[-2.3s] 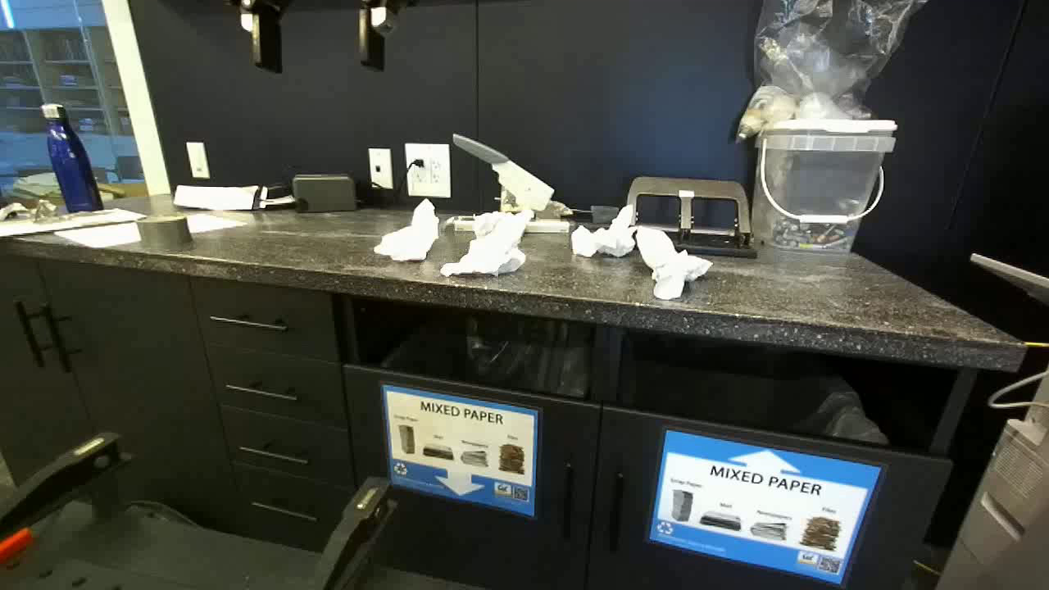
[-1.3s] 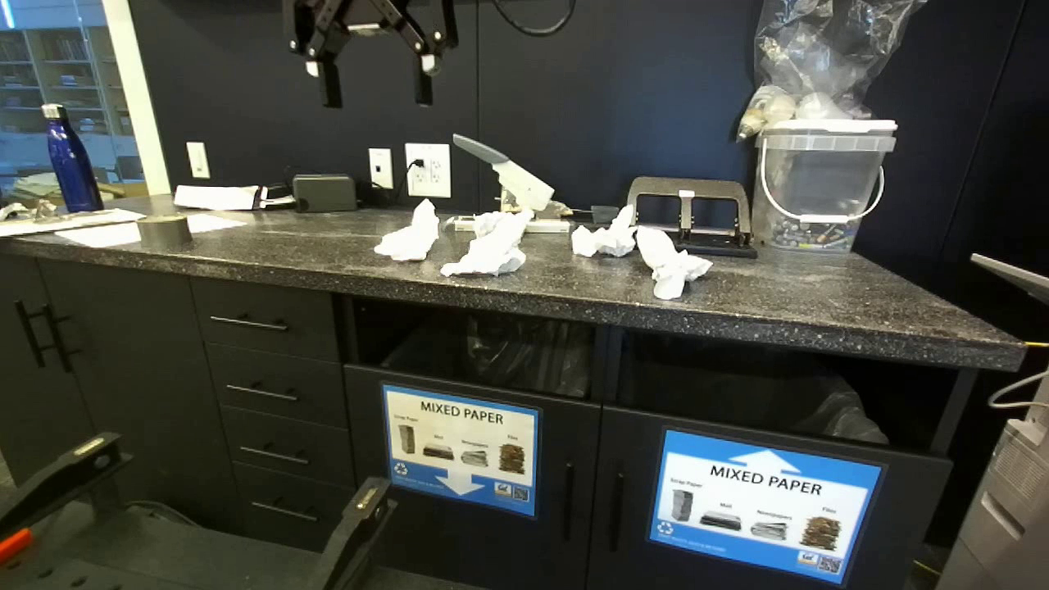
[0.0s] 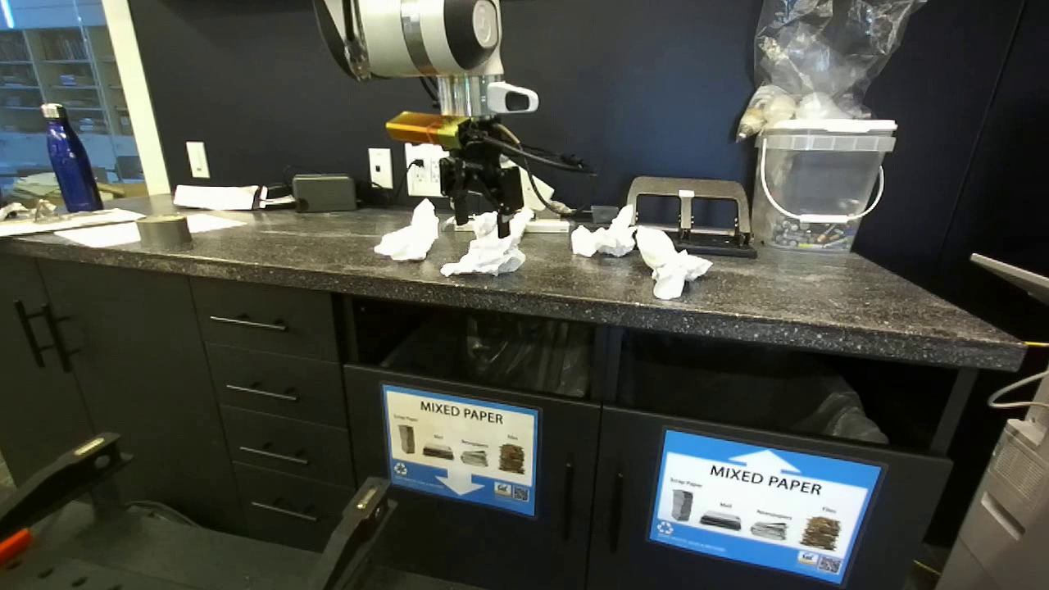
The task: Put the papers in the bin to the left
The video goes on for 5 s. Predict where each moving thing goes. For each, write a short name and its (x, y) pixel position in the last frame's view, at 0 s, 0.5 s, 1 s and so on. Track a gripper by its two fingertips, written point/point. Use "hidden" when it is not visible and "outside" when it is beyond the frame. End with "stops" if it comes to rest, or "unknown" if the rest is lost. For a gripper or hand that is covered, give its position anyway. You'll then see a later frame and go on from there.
crumpled white paper: (485, 256) (485, 256) (479, 258) (471, 264) (458, 285) (447, 346) (448, 417) (461, 454) (472, 420) (483, 388) (494, 371)
gripper: (505, 236)/(465, 225) (510, 255)/(476, 243) (502, 262)/(482, 255) (495, 261)/(490, 259) (478, 279)/(470, 278) (466, 339)/(457, 337) (462, 398)/(455, 397) (473, 427)/(466, 427) (476, 406)/(470, 406) (492, 366)/(487, 366) (505, 358)/(500, 358)

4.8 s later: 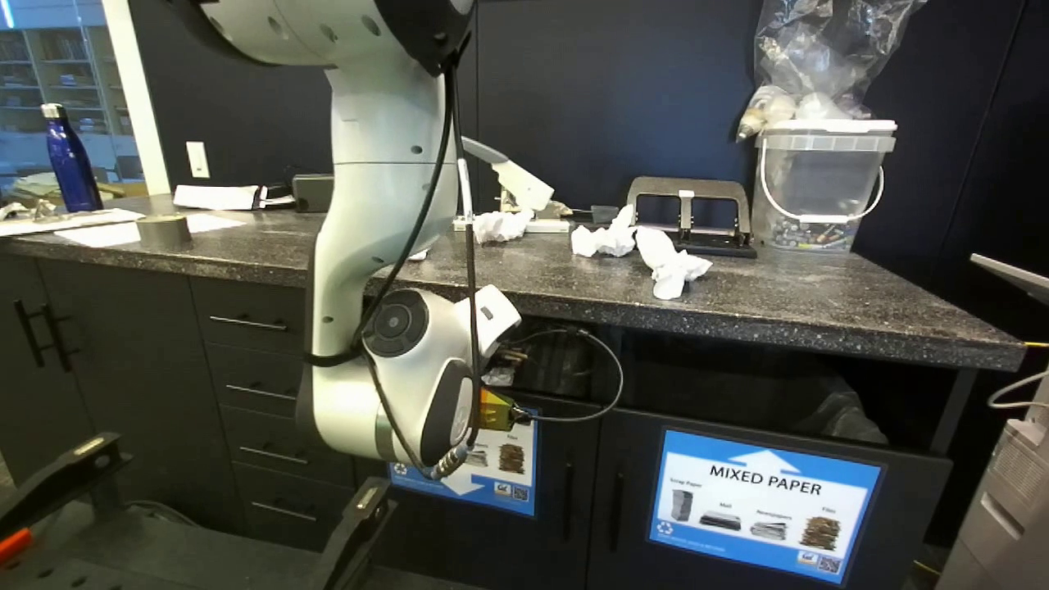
gripper: (500, 361)/(494, 360) (515, 367)/(496, 365) (527, 373)/(484, 369) (523, 358)/(476, 354) (488, 365)/(436, 361) (459, 340)/(403, 337) (443, 230)/(389, 231) (474, 189)/(426, 191) (517, 207)/(474, 209) (524, 225)/(484, 225) (524, 238)/(484, 236)

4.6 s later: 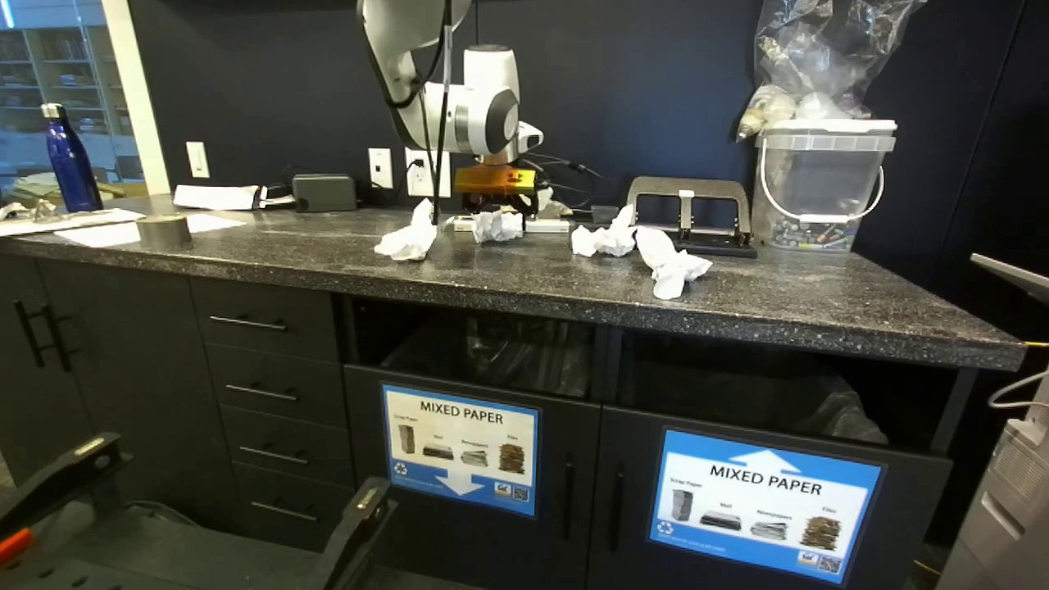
crumpled white paper: (498, 226) (492, 229) (499, 228) (507, 226) (522, 229) (524, 233) (511, 243) (494, 255) (477, 267) (456, 324) (434, 398)
gripper: (524, 227)/(484, 226) (524, 242)/(484, 240) (520, 244)/(493, 242) (511, 246)/(506, 245) (527, 250)/(522, 250) (534, 255)/(528, 255) (517, 264)/(511, 263) (510, 275)/(504, 274) (488, 293)/(481, 292) (455, 358)/(447, 357) (437, 438)/(428, 438)

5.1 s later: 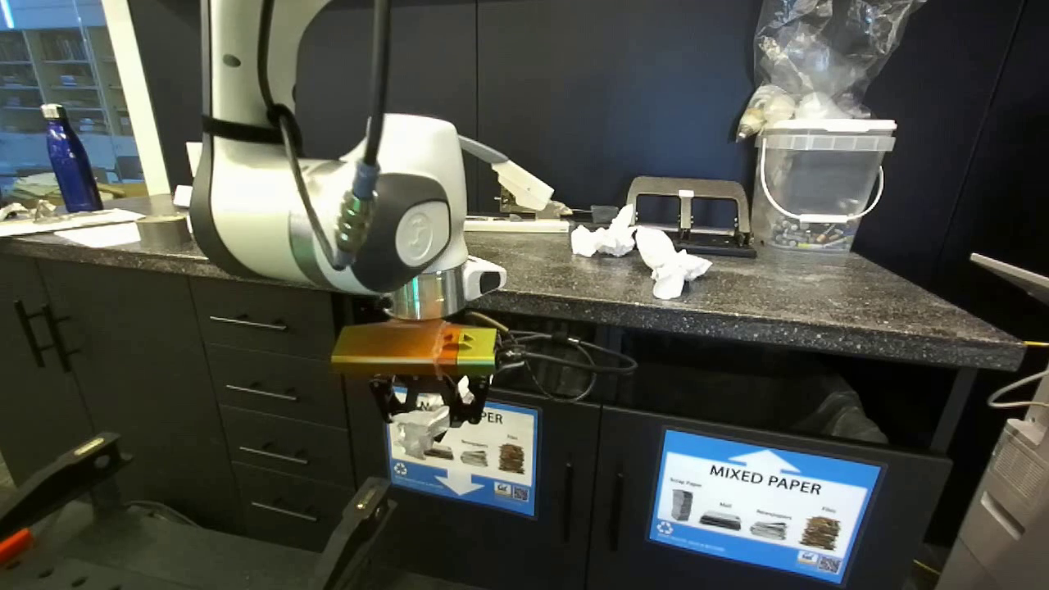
crumpled white paper: (428, 418) (452, 392) (477, 366) (485, 355) (482, 354) (476, 354) (469, 354) (463, 355) (451, 369) hidden hidden
gripper: (440, 439)/(431, 439) (456, 425)/(448, 426) (478, 404)/(472, 404) (493, 387)/(487, 387) (491, 374)/(486, 373) (483, 348)/(478, 347) (487, 348)/(472, 346) (495, 344)/(454, 339) (484, 354)/(438, 353) (485, 342)/(441, 344) (486, 336)/(442, 341)

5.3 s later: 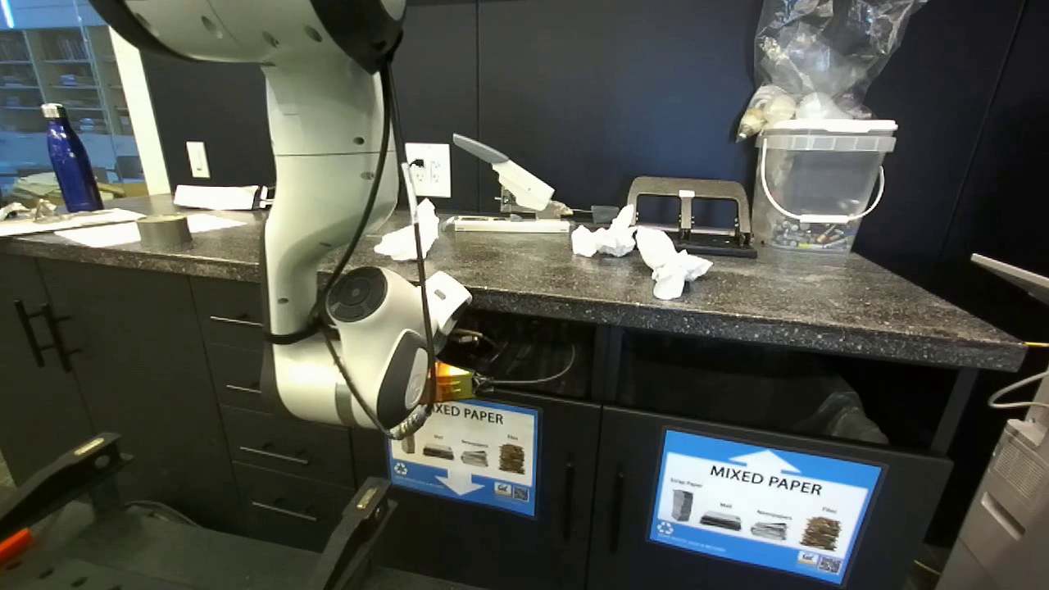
gripper: (478, 350)/(433, 356) (475, 358)/(426, 365) (445, 366)/(385, 372) (411, 277)/(347, 282) (405, 221)/(346, 222) (437, 224)/(386, 223) (422, 238)/(374, 235) (428, 238)/(382, 240) (433, 242)/(390, 249) (420, 244)/(399, 248) (402, 253)/(398, 254)

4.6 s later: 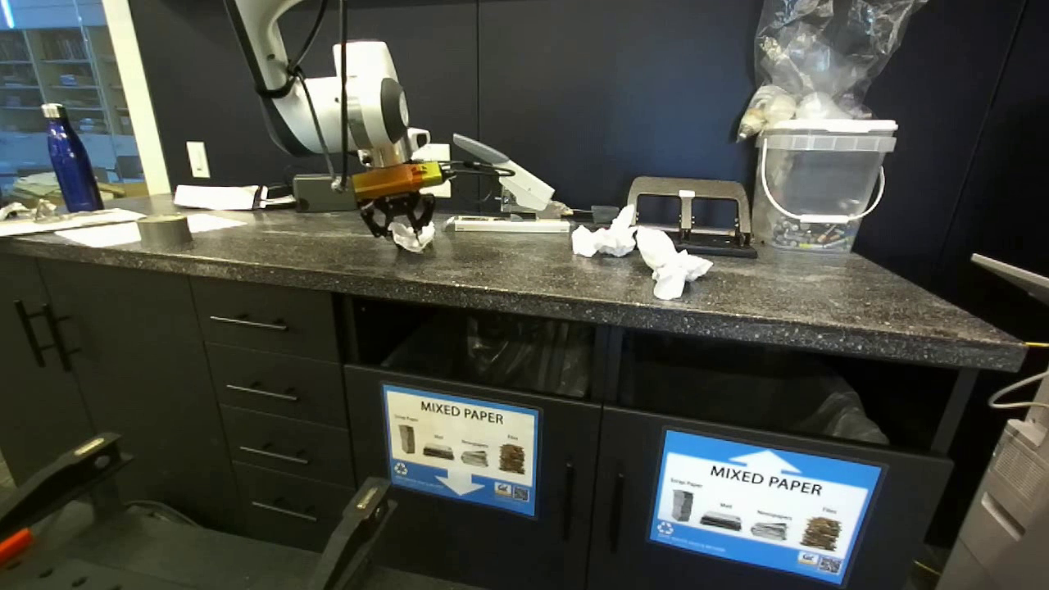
crumpled white paper: (410, 234) (410, 248) (411, 262) (413, 279) (431, 333) (450, 386) (472, 382) (477, 360) (476, 353) stops
gripper: (418, 245)/(402, 248) (400, 255)/(396, 256) (408, 268)/(404, 268) (413, 298)/(408, 298) (418, 349)/(413, 349) (448, 390)/(444, 390) (472, 387)/(468, 386) (473, 368)/(469, 367) (473, 354)/(469, 353) (474, 350)/(471, 350) (471, 344)/(468, 344)

